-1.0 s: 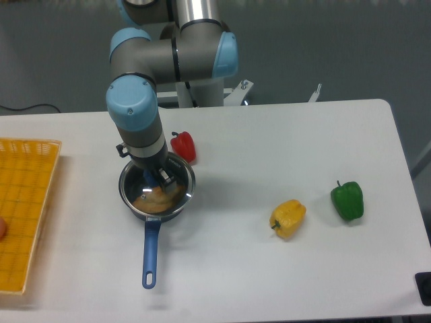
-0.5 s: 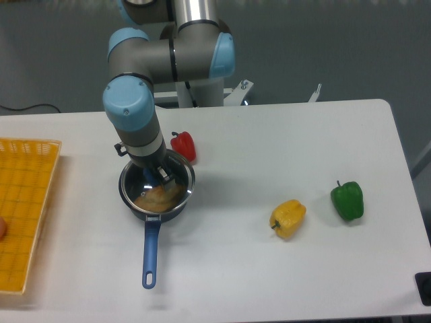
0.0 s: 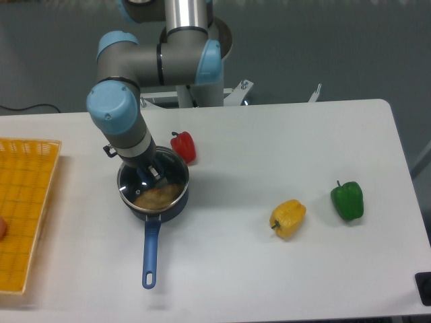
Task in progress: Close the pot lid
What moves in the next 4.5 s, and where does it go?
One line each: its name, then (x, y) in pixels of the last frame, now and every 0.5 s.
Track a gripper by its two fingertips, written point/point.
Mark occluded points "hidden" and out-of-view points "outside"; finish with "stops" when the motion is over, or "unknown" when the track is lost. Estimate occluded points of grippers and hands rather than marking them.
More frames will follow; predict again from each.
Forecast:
gripper: (155, 180)/(146, 168) (155, 179)/(146, 167) (153, 180)/(144, 168) (153, 183)/(144, 171) (153, 183)/(144, 171) (155, 185)/(143, 168) (160, 190)/(140, 164) (166, 197)/(144, 171) (228, 199)/(205, 172) (292, 184)/(270, 155)

